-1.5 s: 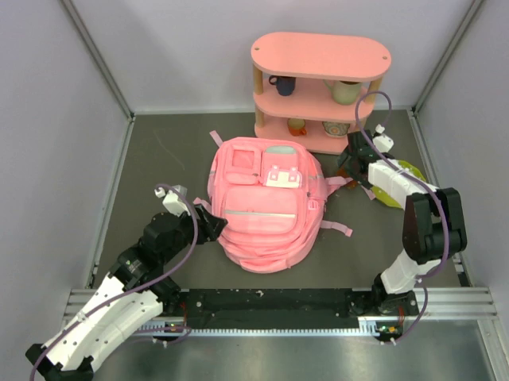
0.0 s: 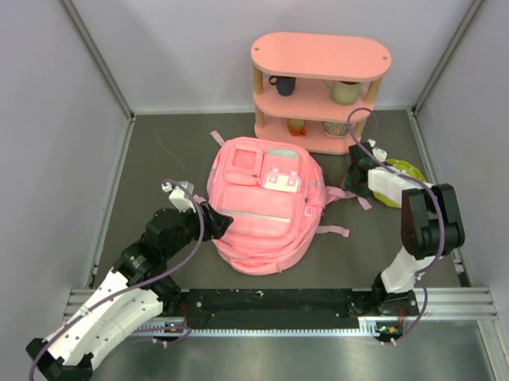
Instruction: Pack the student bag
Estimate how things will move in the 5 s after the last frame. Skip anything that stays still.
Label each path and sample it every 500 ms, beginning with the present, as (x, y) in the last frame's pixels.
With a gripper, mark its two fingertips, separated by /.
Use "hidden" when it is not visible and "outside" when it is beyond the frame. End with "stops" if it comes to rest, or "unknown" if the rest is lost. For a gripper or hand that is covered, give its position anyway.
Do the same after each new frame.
brown leather wallet: (352, 182) (353, 191) (354, 200) (355, 204) (355, 204) (355, 204) (355, 204) (356, 204) (357, 204) stops
robot's left gripper: (215, 218)/(232, 218) (216, 219)/(233, 220) (236, 201)/(252, 205) (306, 173)/(319, 183) (346, 175)/(357, 179) (346, 189)/(358, 185) (344, 191)/(360, 187) (346, 199)/(362, 198) (347, 200)/(357, 199) (352, 200)/(352, 200) (355, 198)/(355, 198)
robot's right gripper: (348, 190)/(359, 195) (343, 229)/(361, 234) (354, 202)/(374, 217) (355, 202)/(370, 220) (359, 197)/(371, 216) (360, 201)/(368, 219) (358, 204)/(366, 221) (355, 203)/(361, 217) (356, 212)/(358, 217) (358, 214)/(360, 219) (360, 209)/(366, 219)

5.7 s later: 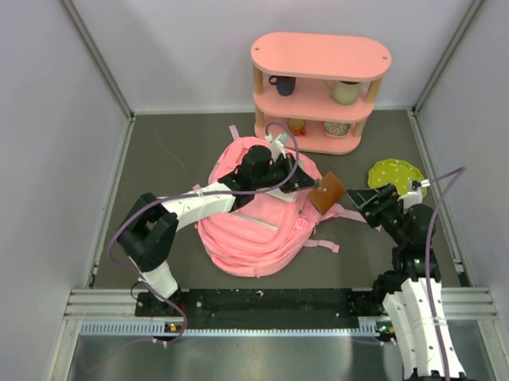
brown leather wallet: (326, 193) (328, 190) (327, 190) (326, 193) (323, 203) (314, 213) (303, 229) (286, 247) (274, 245) (269, 239) (259, 246)
robot's left gripper: (318, 184)/(318, 184) (317, 181)/(317, 181) (315, 176)/(315, 176) (305, 189)/(314, 184) (243, 222)/(259, 217) (228, 237)/(244, 227) (229, 229)/(241, 221) (233, 226)/(244, 217) (235, 224)/(246, 216) (232, 222)/(249, 213) (203, 226)/(227, 219)
robot's right gripper: (347, 190)/(354, 201) (329, 197)/(334, 205) (329, 193)/(329, 193) (328, 196)/(328, 196) (328, 210)/(328, 210) (321, 219)/(321, 219) (308, 235)/(308, 236) (293, 254)/(293, 254) (278, 248)/(278, 249) (274, 240)/(274, 240) (263, 248)/(263, 248)

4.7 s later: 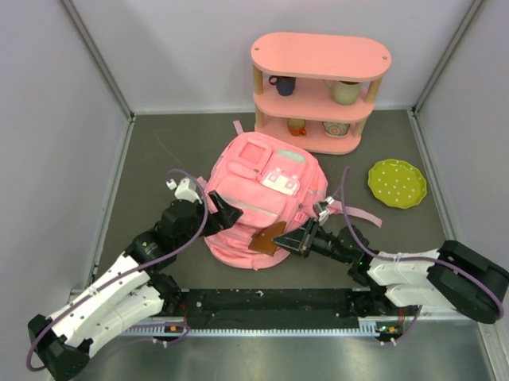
pink backpack: (266, 199) (261, 198) (260, 198) (265, 196) (273, 197) (277, 199) (278, 199) (279, 198) (282, 202) stops
brown leather wallet: (267, 238) (257, 246) (256, 243) (257, 231) (263, 245) (267, 252) (269, 243) (274, 229) (280, 227) (291, 225) (284, 214)
robot's left gripper: (219, 219)/(240, 211) (197, 230)/(221, 222) (188, 228)/(209, 216) (215, 227)/(215, 227) (235, 238)/(236, 238) (237, 240)/(237, 240) (236, 238)/(236, 238) (241, 238)/(241, 238) (253, 246)/(253, 246) (260, 249)/(260, 249) (264, 251)/(265, 251)
robot's right gripper: (272, 239)/(272, 239) (262, 248)/(263, 248) (261, 244)/(261, 244) (262, 235)/(262, 235) (272, 252)/(272, 252) (273, 259)/(274, 259) (271, 252)/(271, 252) (280, 230)/(280, 230) (287, 228)/(287, 228) (301, 231)/(301, 231) (285, 216)/(285, 219)

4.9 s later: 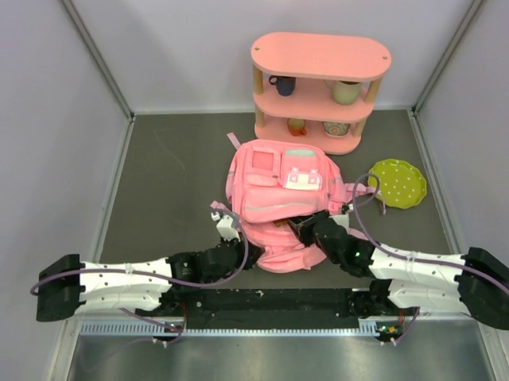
robot's left gripper: (263, 250)/(264, 250) (262, 252)/(266, 252) (244, 252)/(259, 256) (201, 220)/(226, 217) (218, 212)/(236, 206) (237, 210)/(244, 209) (241, 209)/(241, 209) (240, 208)/(241, 208) (240, 209)/(240, 209) (244, 219)/(244, 219) (250, 228)/(250, 228)
robot's right gripper: (287, 215)/(288, 218) (286, 212)/(289, 224) (292, 235)/(299, 245) (266, 241)/(277, 245) (238, 236)/(250, 244) (236, 231)/(244, 239) (242, 233)/(247, 238) (239, 228)/(247, 237) (242, 224)/(250, 235) (256, 232)/(265, 242) (274, 235)/(280, 241)

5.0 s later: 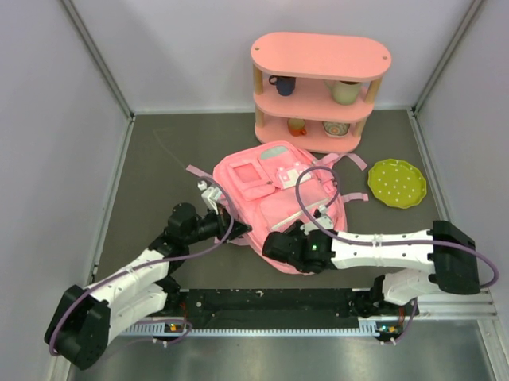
robot's left gripper: (251, 228)/(251, 228) (251, 227)/(251, 227) (252, 228)/(252, 228) (251, 227)/(251, 227) (251, 227)/(251, 227) (248, 228)/(248, 228) (241, 225)/(241, 225) (237, 220)/(237, 220) stops
robot's right gripper: (276, 237)/(280, 241) (282, 239)/(282, 240) (277, 240)/(282, 243) (269, 242)/(275, 246) (269, 247)/(270, 248) (270, 248)/(271, 248) (297, 246)/(297, 246) (314, 230)/(314, 230) (326, 206)/(326, 206) (316, 184)/(321, 185) (314, 203)/(326, 204)

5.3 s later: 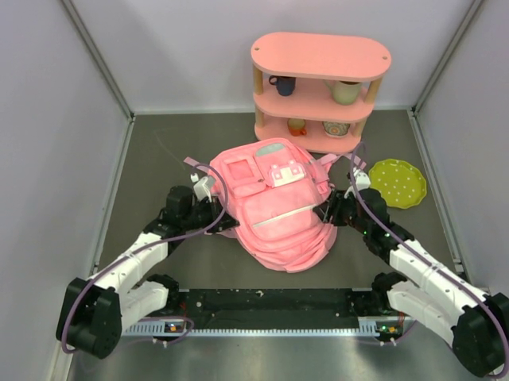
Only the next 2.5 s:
robot's left gripper: (237, 223)/(238, 223) (238, 223)/(238, 223) (239, 223)/(239, 223) (239, 222)/(239, 222) (224, 221)/(243, 220) (192, 212)/(216, 208)
robot's right gripper: (315, 208)/(326, 208) (323, 214)/(329, 214) (320, 213)/(320, 213) (320, 201)/(320, 201) (324, 183)/(345, 184) (354, 194)/(378, 202)

